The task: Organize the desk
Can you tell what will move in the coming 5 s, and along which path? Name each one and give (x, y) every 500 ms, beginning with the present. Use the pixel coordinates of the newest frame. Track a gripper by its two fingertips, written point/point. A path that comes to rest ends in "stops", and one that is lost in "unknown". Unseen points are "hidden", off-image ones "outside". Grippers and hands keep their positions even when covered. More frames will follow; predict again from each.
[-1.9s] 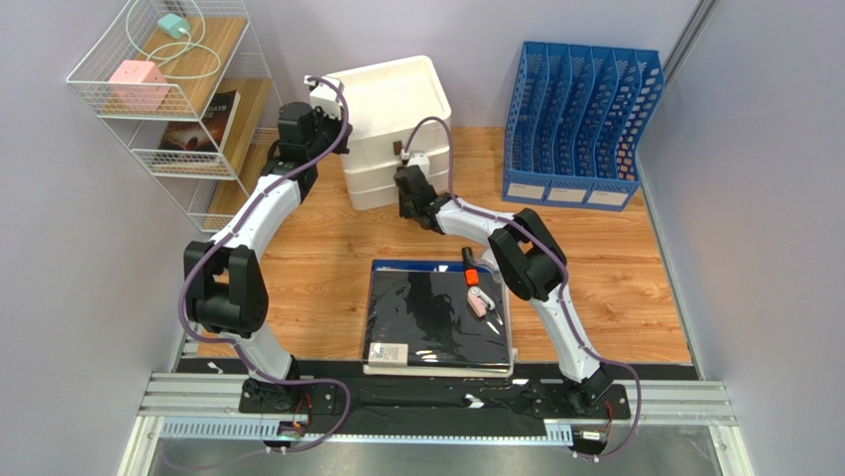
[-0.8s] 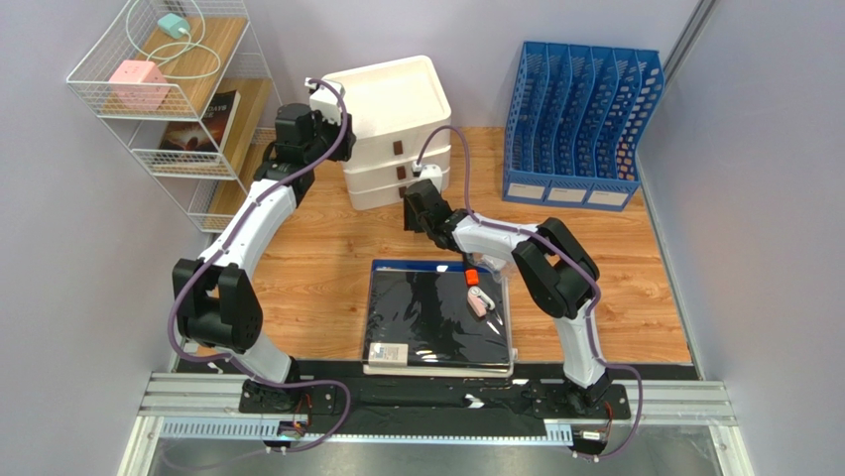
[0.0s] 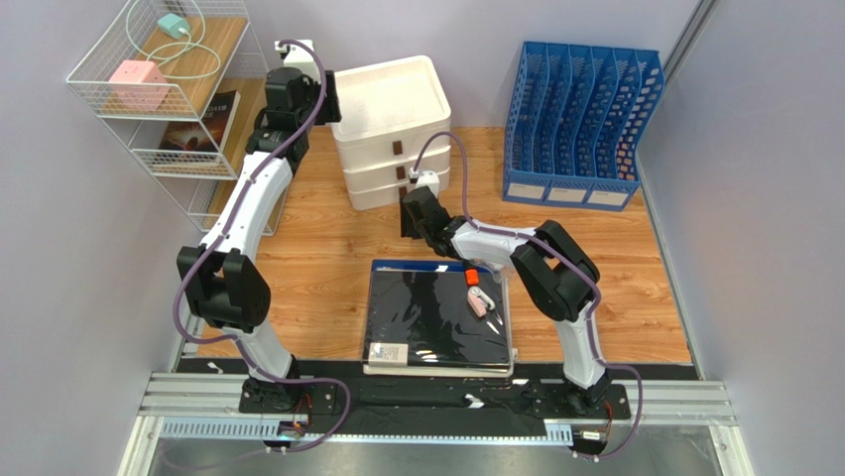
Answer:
white three-drawer organizer: (392, 131) (391, 133) (384, 145) (386, 159) (388, 163) stops
robot's left gripper: (312, 99)/(338, 98) (324, 108)/(346, 107) (333, 113)/(333, 113) (334, 126)/(335, 126) (335, 129)/(338, 129) (334, 137)/(345, 137) (333, 139)/(344, 139) stops
robot's right gripper: (404, 222)/(419, 220) (398, 229)/(413, 227) (401, 221)/(418, 219) (393, 232)/(410, 229) (385, 240)/(402, 237) (386, 232)/(396, 231) (394, 233)/(394, 233) (390, 249)/(397, 249) (384, 230)/(409, 231) (387, 232)/(402, 233) (392, 232)/(397, 233)

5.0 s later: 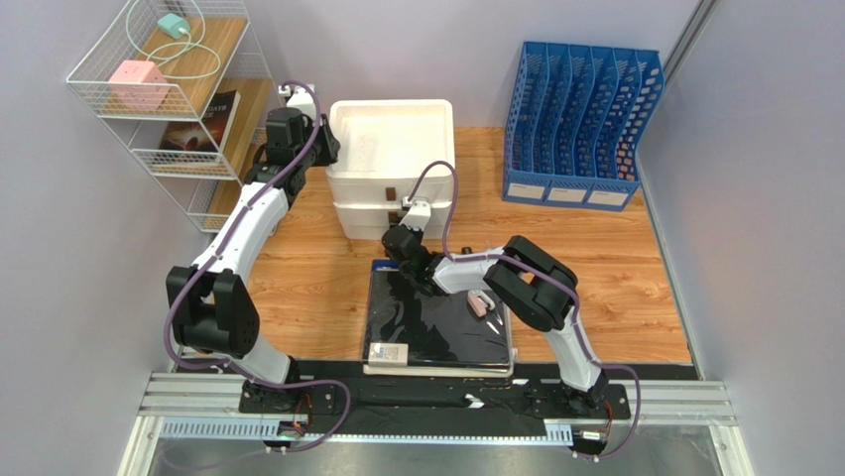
robot's left gripper: (334, 145)/(341, 145) (337, 145)/(343, 145) (341, 145)/(347, 145) (343, 141)/(349, 141) (346, 135)/(352, 135) (346, 135)/(352, 135) (340, 133)/(346, 132) (335, 147)/(356, 148) (317, 186)/(349, 192) (320, 198)/(350, 205) (319, 197)/(350, 204)
robot's right gripper: (393, 232)/(397, 233) (396, 238)/(396, 238) (395, 250)/(395, 250) (391, 263)/(391, 263) (385, 247)/(397, 248) (427, 229)/(436, 230) (439, 200)/(446, 202) (452, 228)/(474, 232) (458, 261)/(478, 263) (460, 270)/(475, 271) (467, 267)/(472, 267)

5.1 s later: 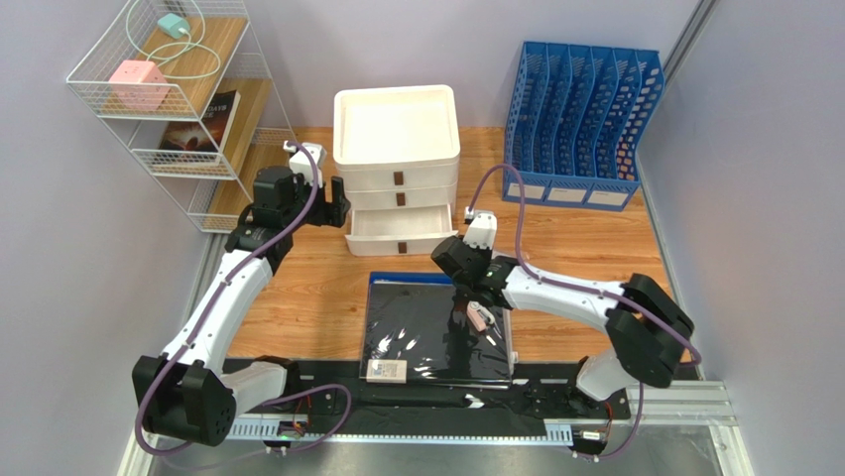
robot's left gripper: (319, 197)/(350, 203) (318, 196)/(348, 203) (315, 195)/(346, 200) (313, 194)/(344, 199) (314, 195)/(345, 200) (313, 192)/(344, 197) (313, 132)/(342, 133) (326, 143)/(343, 143) (335, 138)/(335, 138) stops
robot's right gripper: (464, 263)/(469, 264) (419, 230)/(425, 229) (397, 226)/(403, 224) (405, 224)/(421, 219) (407, 220)/(426, 214) (426, 266)/(426, 266) (417, 250)/(417, 250) (415, 245)/(415, 245) (416, 249)/(416, 249) (408, 229)/(408, 229) (404, 203)/(404, 203)

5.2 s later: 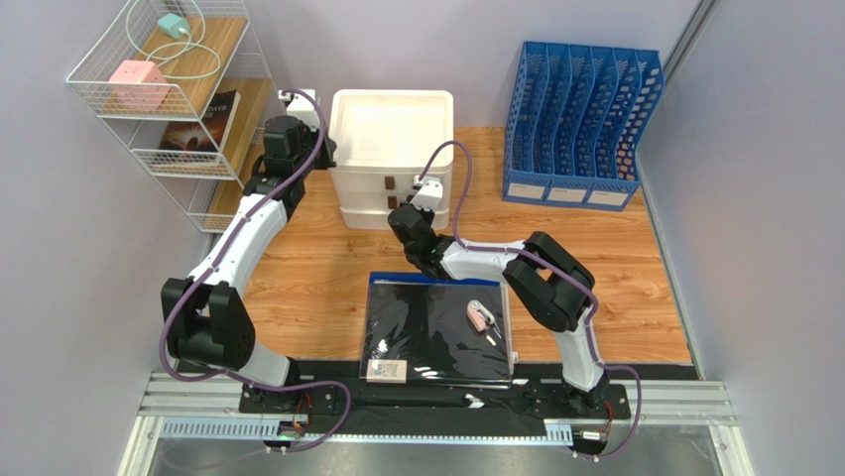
robot's left gripper: (335, 144)/(335, 144) (335, 144)/(335, 144) (334, 148)/(334, 148) (323, 153)/(346, 155) (308, 170)/(334, 177) (319, 197)/(341, 204) (319, 199)/(341, 206) (319, 199)/(341, 206) (315, 199)/(337, 205) (311, 199)/(333, 205) (308, 199)/(330, 203)
robot's right gripper: (408, 211)/(408, 211) (408, 222)/(408, 222) (410, 218)/(410, 218) (423, 216)/(460, 223) (477, 256)/(513, 269) (488, 261)/(520, 279) (492, 258)/(512, 270) (501, 265)/(501, 265) (470, 228)/(470, 228) (424, 167)/(424, 167) (417, 145)/(417, 145)

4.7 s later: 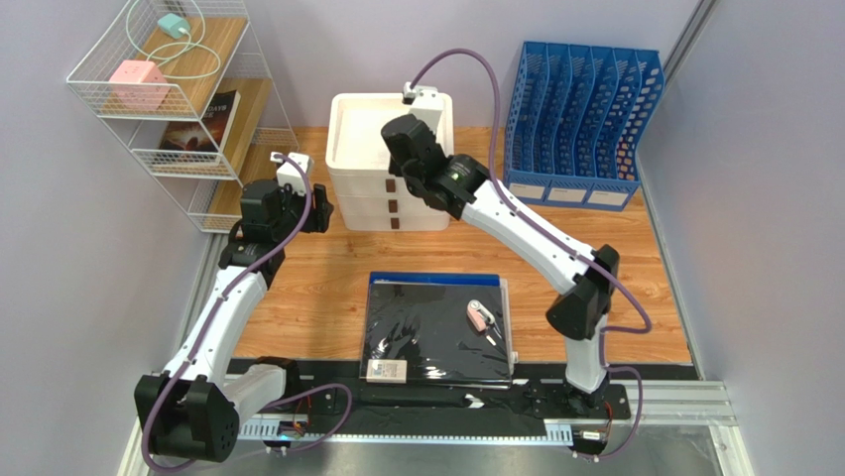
pink and white stapler: (479, 315) (479, 315) (479, 315) (479, 315) hidden hidden hidden hidden hidden hidden (370, 140)
robot's right gripper: (405, 149)/(405, 149) (419, 141)/(423, 142) (406, 142)/(427, 143) (411, 203)/(448, 200) (465, 308)/(499, 308) (465, 312)/(499, 313) (468, 315)/(492, 315) (464, 309)/(477, 309) (416, 244)/(431, 243) (371, 156)/(385, 154) (359, 141)/(387, 136)

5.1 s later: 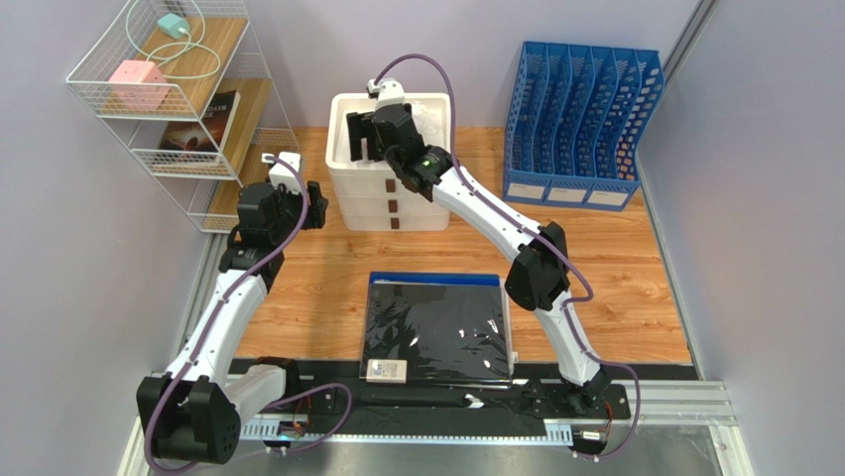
white three-drawer organizer: (392, 160) (392, 160) (392, 160) (391, 155) (386, 138) (382, 122) (381, 115) stops
small clear plastic box: hidden (409, 129) (409, 129) (408, 124) (402, 106) (397, 88) (394, 80) stops
pink and white stapler: (370, 140) (370, 140) (370, 140) (368, 134) (363, 115) (359, 98) (358, 91) stops
robot's left gripper: (304, 196)/(327, 200) (304, 196)/(327, 199) (311, 200)/(331, 202) (335, 211)/(352, 213) (345, 188)/(361, 189) (342, 152)/(359, 152) (333, 148)/(350, 148) (323, 143)/(341, 144) (311, 154)/(335, 162) (331, 221)/(349, 229) (334, 223)/(351, 231)
robot's right gripper: (354, 139)/(389, 133) (345, 164)/(378, 153) (415, 223)/(434, 219) (449, 211)/(467, 211) (438, 185)/(455, 186) (416, 158)/(434, 159) (419, 150)/(439, 152) (412, 149)/(434, 152) (465, 130)/(495, 135) (495, 162)/(522, 166) (505, 157)/(524, 161)

